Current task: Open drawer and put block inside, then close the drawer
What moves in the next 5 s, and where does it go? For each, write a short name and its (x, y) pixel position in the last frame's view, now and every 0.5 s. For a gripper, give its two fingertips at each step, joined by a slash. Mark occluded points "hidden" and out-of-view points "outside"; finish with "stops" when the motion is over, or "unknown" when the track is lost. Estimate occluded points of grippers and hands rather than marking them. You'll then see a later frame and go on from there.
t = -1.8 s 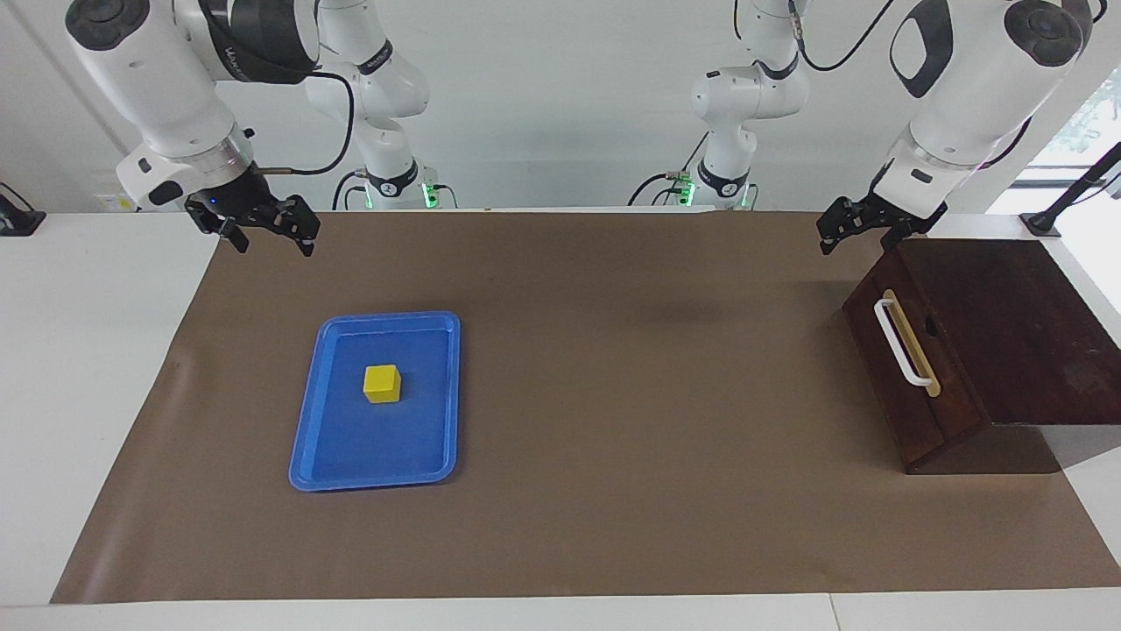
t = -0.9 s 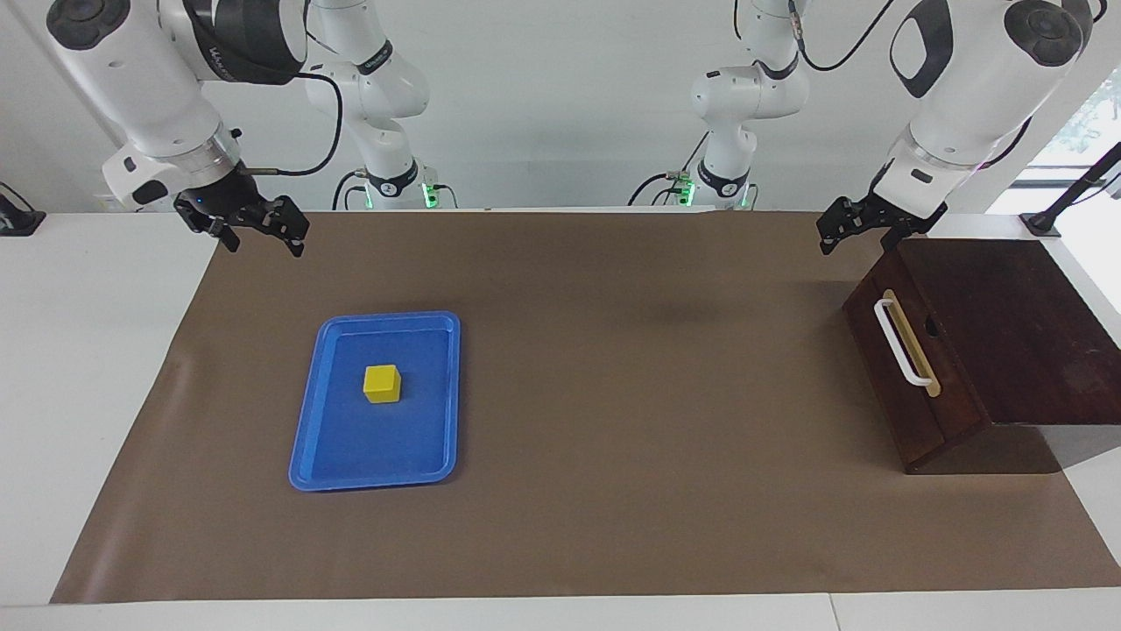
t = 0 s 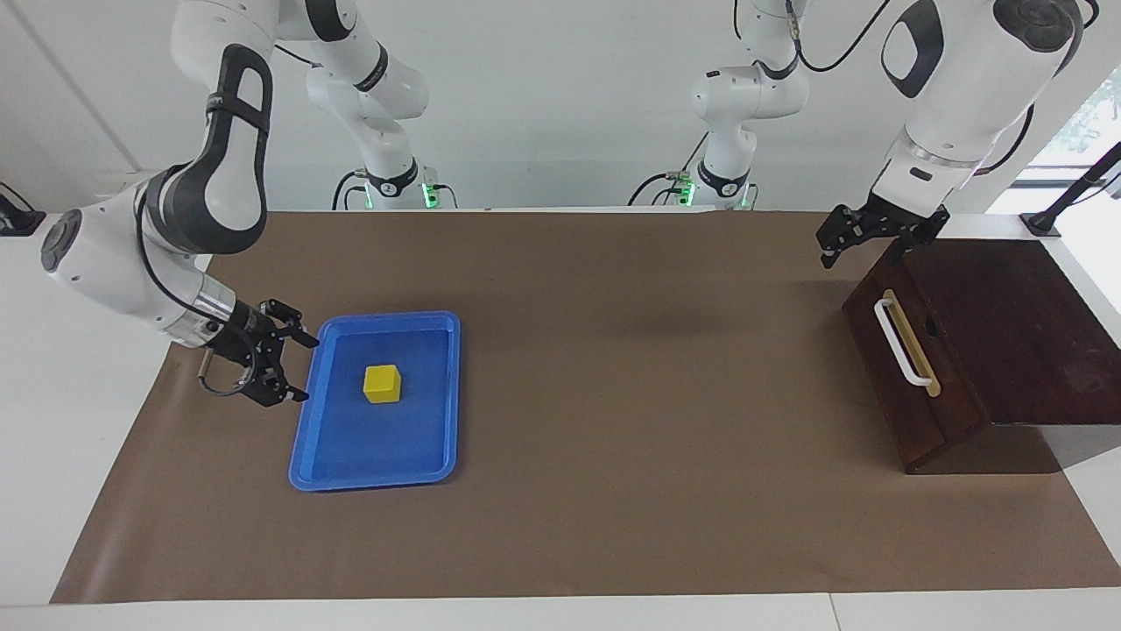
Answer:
yellow block: (382, 382) (382, 382) (382, 382) (382, 382) (382, 382) (381, 384) (378, 387) (384, 393) (454, 388) (559, 368) (595, 360)
wooden drawer with white handle: (970, 345) (970, 345) (970, 345) (970, 345) (970, 345) (955, 347) (925, 349) (904, 351) (885, 351) stops
robot's left gripper: (830, 263)/(888, 259) (837, 308)/(899, 298) (839, 353)/(898, 342) (851, 356)/(909, 345) (848, 359)/(905, 349) (837, 365)/(893, 354) (803, 375)/(857, 363) (774, 381)/(828, 368) (749, 379)/(801, 367) (760, 366)/(813, 349) (744, 361)/(774, 323)
robot's right gripper: (315, 348)/(305, 397) (343, 362)/(335, 410) (364, 363)/(356, 408) (374, 365)/(365, 409) (378, 365)/(370, 406) (380, 371)/(374, 403) (381, 375)/(377, 401) (379, 383)/(374, 410) (483, 373)/(483, 402) (580, 350)/(580, 378) (587, 350)/(589, 377)

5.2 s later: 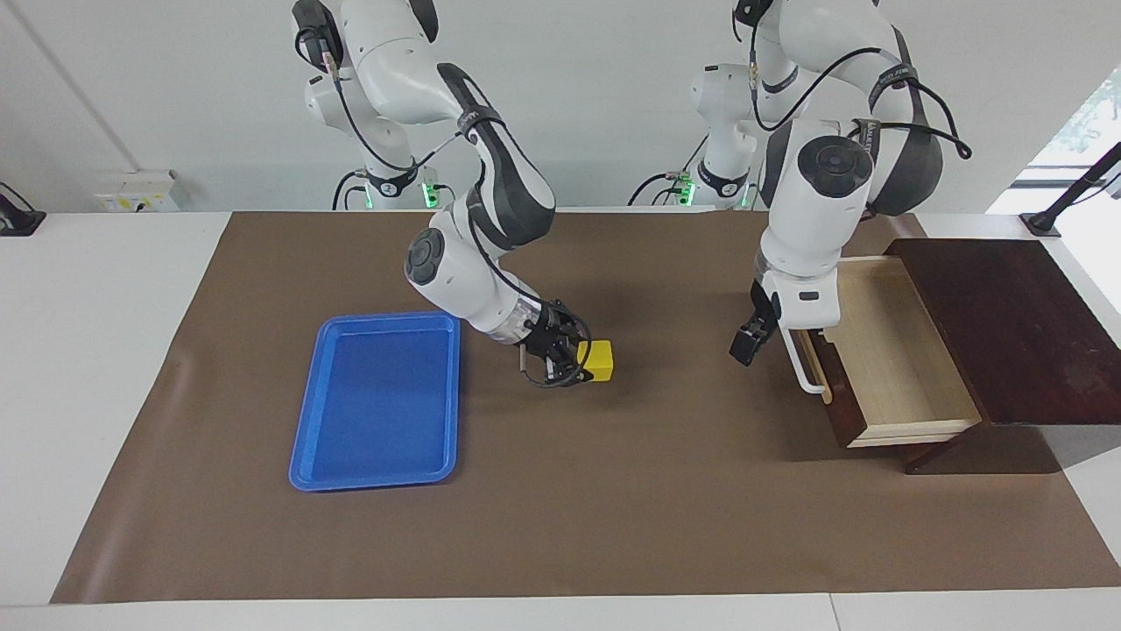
yellow block: (595, 359) (597, 358) (599, 358) (597, 358) (597, 358) (596, 358) (595, 358) (595, 358) (621, 356) (719, 332) (842, 313)
robot's left gripper: (729, 362)/(747, 319) (697, 369)/(683, 320) (634, 366)/(628, 319) (631, 375)/(618, 330) (621, 382)/(608, 338) (611, 378)/(600, 340) (610, 376)/(603, 350) (610, 376)/(602, 350) (629, 376)/(620, 350) (734, 348)/(724, 319) (872, 330)/(855, 301)
robot's right gripper: (588, 348)/(590, 375) (591, 347)/(593, 374) (591, 347)/(593, 375) (589, 347)/(592, 374) (589, 348)/(592, 375) (589, 348)/(592, 375) (589, 347)/(592, 374) (588, 343)/(591, 377) (580, 338)/(585, 384) (510, 342)/(527, 383) (398, 290)/(445, 310)

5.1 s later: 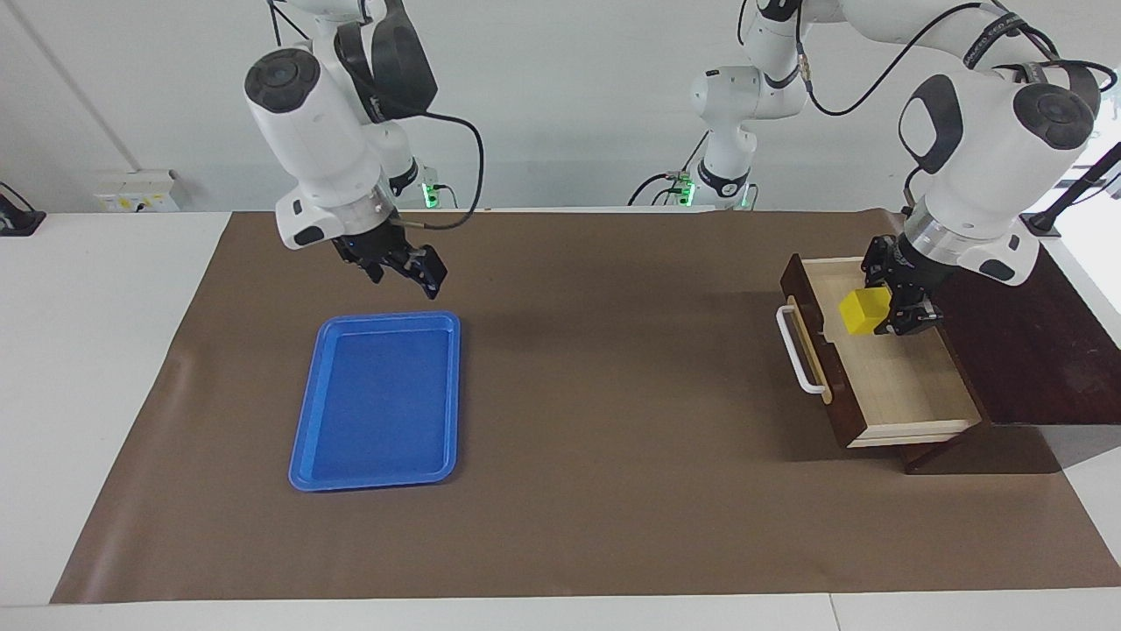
robot's left gripper: (881, 330)/(865, 300) (896, 333)/(882, 307) (868, 326)/(856, 300) (863, 328)/(851, 302) (881, 333)/(862, 291) (898, 278)/(909, 239) (853, 260)/(893, 236) (828, 245)/(882, 239) (825, 253)/(880, 250) (832, 261)/(888, 259) (788, 301)/(827, 276)
robot's right gripper: (381, 279)/(432, 293) (293, 244)/(353, 246) (279, 246)/(341, 247) (264, 247)/(325, 249) stops

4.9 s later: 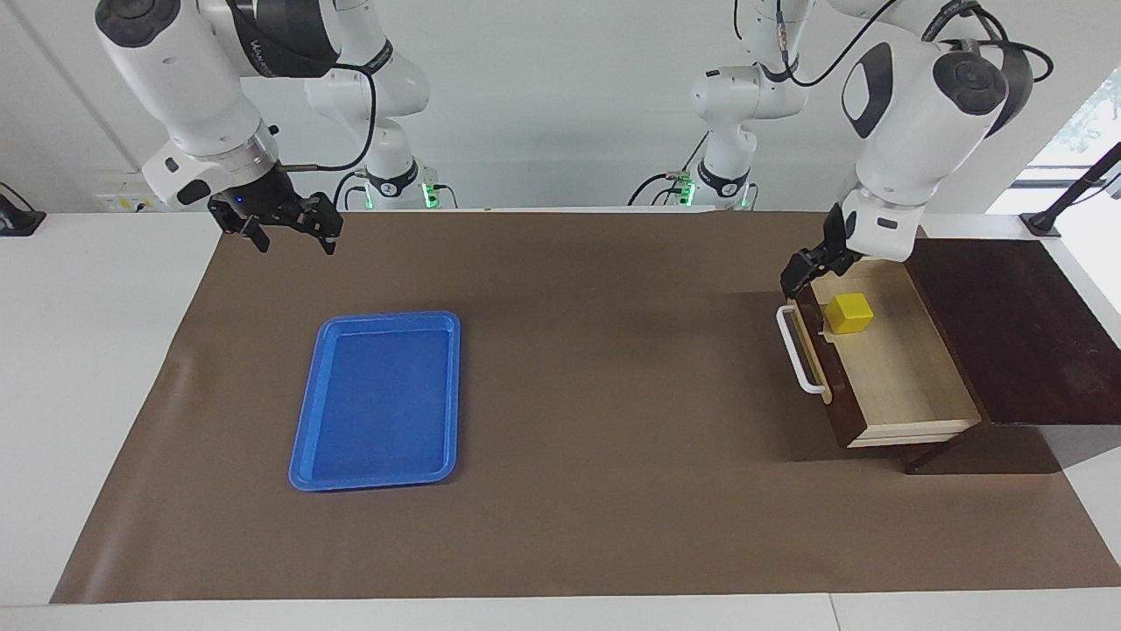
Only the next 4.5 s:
wooden drawer with white handle: (879, 351) (879, 351) (887, 347) (919, 344) (956, 344) (970, 345) stops
robot's left gripper: (794, 292)/(837, 272) (773, 349)/(785, 307) (799, 353)/(807, 309) (865, 353)/(861, 307) (920, 349)/(909, 304) (906, 333)/(912, 290) (828, 257)/(878, 239) (808, 243)/(861, 237) (817, 236)/(870, 231) (839, 232)/(895, 231)

